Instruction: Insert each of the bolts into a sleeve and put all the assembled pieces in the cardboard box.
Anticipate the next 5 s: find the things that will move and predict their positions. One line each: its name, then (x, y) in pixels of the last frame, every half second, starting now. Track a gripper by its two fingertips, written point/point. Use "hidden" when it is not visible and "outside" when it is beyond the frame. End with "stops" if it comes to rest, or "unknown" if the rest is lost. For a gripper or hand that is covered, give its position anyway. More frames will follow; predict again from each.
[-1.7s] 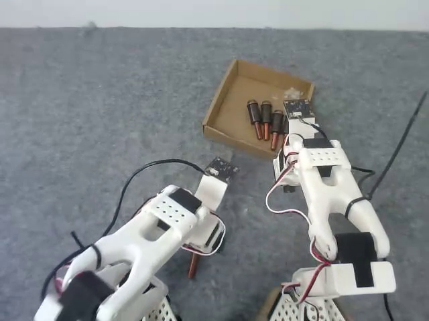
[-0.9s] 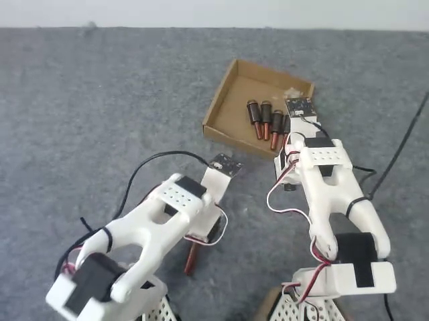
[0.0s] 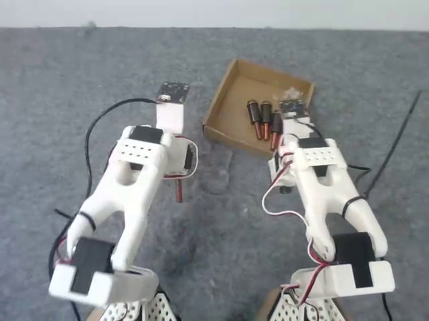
copper bolt: (178, 183) (171, 176) (163, 170) (159, 167) (158, 167) (158, 167) (160, 167) (167, 163) (187, 146) (193, 125) (205, 130)
black sleeve: (284, 183) hidden hidden hidden hidden (223, 127) (226, 150) (228, 167) (228, 167) (228, 167) hidden
left gripper: (172, 169)/(184, 169) (164, 164)/(176, 163) (156, 158)/(168, 157) (151, 155)/(163, 154) (151, 155)/(163, 154) (151, 155)/(163, 154) (154, 155)/(165, 154) (161, 150)/(173, 151) (182, 131)/(194, 133) (187, 112)/(199, 114) (198, 120)/(211, 123)
right gripper: (278, 184)/(291, 182) (260, 178)/(273, 175) (242, 172)/(254, 167) (228, 160)/(241, 154) (221, 139)/(234, 133) (215, 127)/(229, 120) (219, 150)/(232, 144) (221, 168)/(235, 161) stops

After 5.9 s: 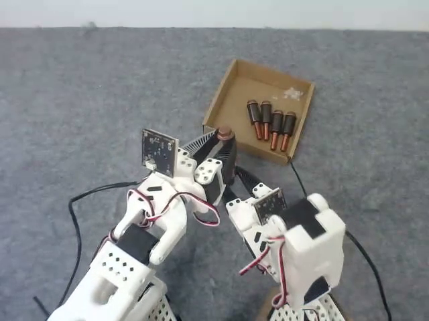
copper bolt: (225, 139) (227, 141) (229, 143) (231, 145) (229, 148) (231, 142) (231, 142) (231, 142) (230, 144) (230, 154) (229, 158)
left gripper: (219, 132)/(233, 138) (220, 134)/(234, 140) (222, 136)/(235, 143) (223, 137)/(237, 145) (223, 139)/(235, 148) (225, 133)/(237, 141) (225, 133)/(237, 141) (225, 133)/(237, 141) (223, 135)/(236, 143) (224, 148)/(236, 155) (219, 151)/(236, 158)

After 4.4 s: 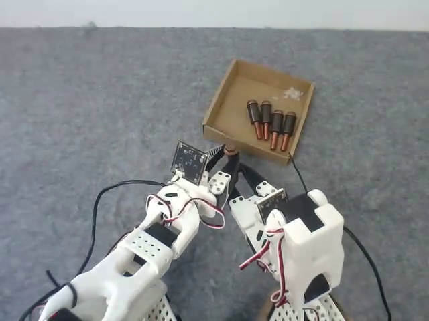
copper bolt: (231, 153) (229, 158) hidden (233, 166) (233, 165) (233, 165) (244, 161) (259, 164) (274, 166) hidden hidden
black sleeve: hidden hidden hidden (233, 171) (233, 170) (233, 170) (244, 165) (259, 166) (274, 166) hidden hidden
left gripper: (225, 146)/(237, 154) (223, 153)/(234, 158) (206, 143)/(243, 157) (195, 136)/(220, 145) (169, 140)/(174, 141) (137, 169)/(143, 169) (139, 195)/(145, 197) (137, 195)/(143, 196) (134, 195)/(140, 196) stops
right gripper: (225, 170)/(239, 165) (224, 170)/(239, 165) (227, 169)/(242, 163) (227, 169)/(242, 163) (227, 168)/(241, 162) (227, 168)/(241, 162) (237, 161)/(253, 157) (252, 163)/(267, 160) (267, 166)/(281, 163) (277, 153)/(291, 151) (278, 126)/(291, 124)

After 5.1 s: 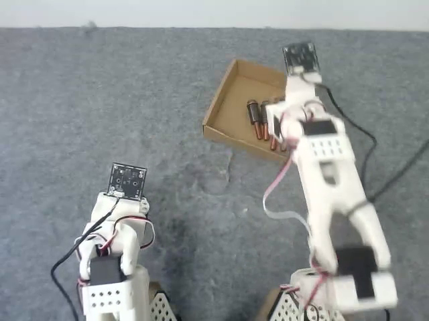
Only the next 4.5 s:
copper bolt: hidden (280, 114) hidden hidden (294, 104) stops
black sleeve: hidden (279, 109) hidden hidden (293, 100) stops
left gripper: (133, 195)/(139, 196) (134, 195)/(140, 196) (134, 195)/(140, 196) (134, 195)/(140, 196) (134, 195)/(140, 196) (135, 194)/(141, 195) (130, 193)/(136, 194) (129, 196)/(135, 197) (130, 200)/(136, 201) (131, 204)/(137, 205)
right gripper: (278, 120)/(291, 118) (273, 110)/(286, 108) (278, 107)/(296, 103) (285, 107)/(303, 103) (293, 155)/(307, 152) (291, 180)/(299, 178) (289, 188)/(295, 187) (290, 198)/(296, 197) (292, 209)/(298, 208) (294, 221)/(300, 219)

